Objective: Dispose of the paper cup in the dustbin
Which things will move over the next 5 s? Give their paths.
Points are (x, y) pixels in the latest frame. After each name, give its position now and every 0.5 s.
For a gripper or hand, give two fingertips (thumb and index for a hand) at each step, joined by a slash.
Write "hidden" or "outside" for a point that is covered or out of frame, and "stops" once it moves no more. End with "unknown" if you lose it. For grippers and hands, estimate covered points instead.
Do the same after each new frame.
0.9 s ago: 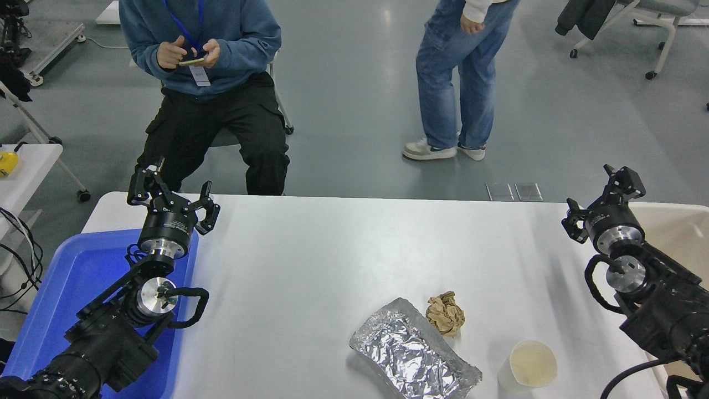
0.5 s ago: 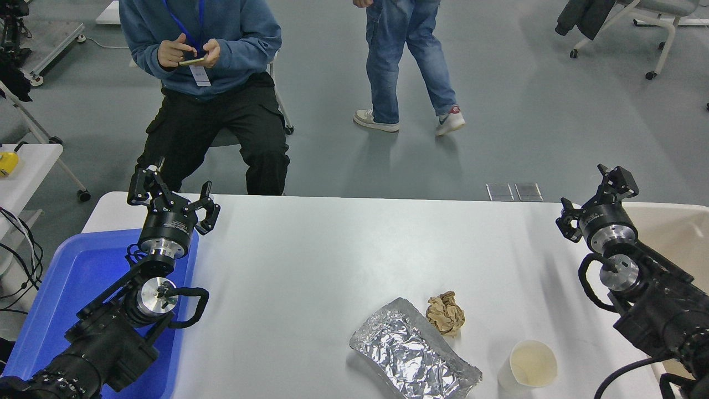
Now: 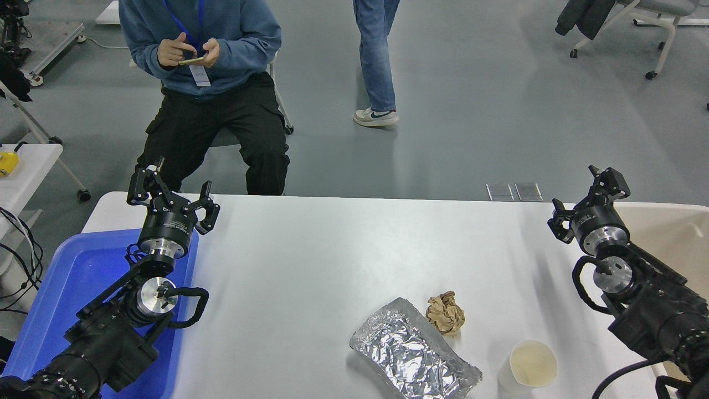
white paper cup: (528, 368) (528, 368) (528, 368) (528, 368) (528, 368) (528, 368) (528, 368) (528, 368) (530, 370) (530, 371) (544, 361)
right gripper: (555, 201)/(590, 167) (555, 185)/(593, 149) (562, 222)/(576, 181) (566, 274)/(572, 252) (563, 328)/(568, 322) (559, 353)/(563, 346) (543, 355)/(572, 354) (534, 356)/(568, 356) (530, 357)/(562, 359) (538, 363)/(554, 375) (557, 356)/(567, 371)

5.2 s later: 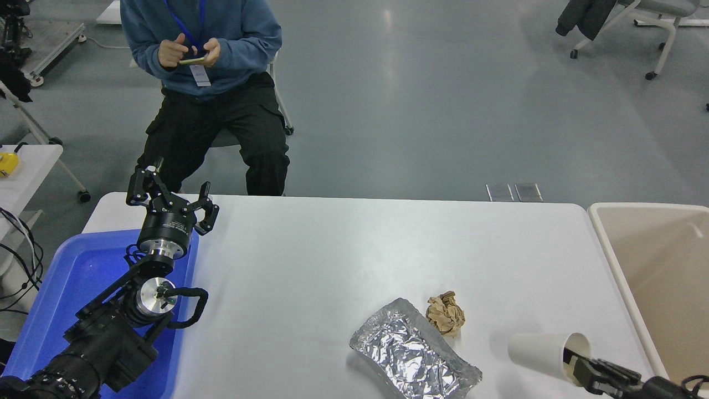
white paper cup: (551, 356) (599, 279) (683, 121) hidden hidden (705, 276) (703, 281) hidden hidden hidden hidden
right gripper: (565, 352)/(574, 368) (618, 282)/(622, 294) outside outside outside outside (707, 301)/(708, 317) (703, 296)/(706, 308) (696, 286)/(704, 293) (682, 219)/(704, 226) (607, 154)/(639, 127)
seated person's left hand: (182, 34)/(187, 50) (183, 37)/(187, 52) (183, 35)/(187, 50) (183, 35)/(195, 50) (183, 34)/(195, 49) (184, 33)/(196, 49) (185, 33)/(196, 49) (184, 31)/(196, 47) (183, 28)/(196, 44) (179, 13)/(186, 24) (163, 2)/(166, 8)
seated person's right hand: (205, 47)/(195, 62) (205, 48)/(195, 63) (205, 47)/(195, 62) (203, 48)/(194, 63) (203, 47)/(195, 63) (204, 47)/(195, 63) (204, 47)/(195, 63) (203, 44)/(195, 61) (203, 40)/(194, 56) (197, 19)/(183, 30) (182, 3)/(167, 8)
bystander's hand: outside outside outside (13, 98)/(12, 111) (19, 101)/(21, 123) (27, 119)/(25, 144) (29, 131)/(23, 150) (23, 114)/(21, 133) (14, 82)/(18, 107) outside outside

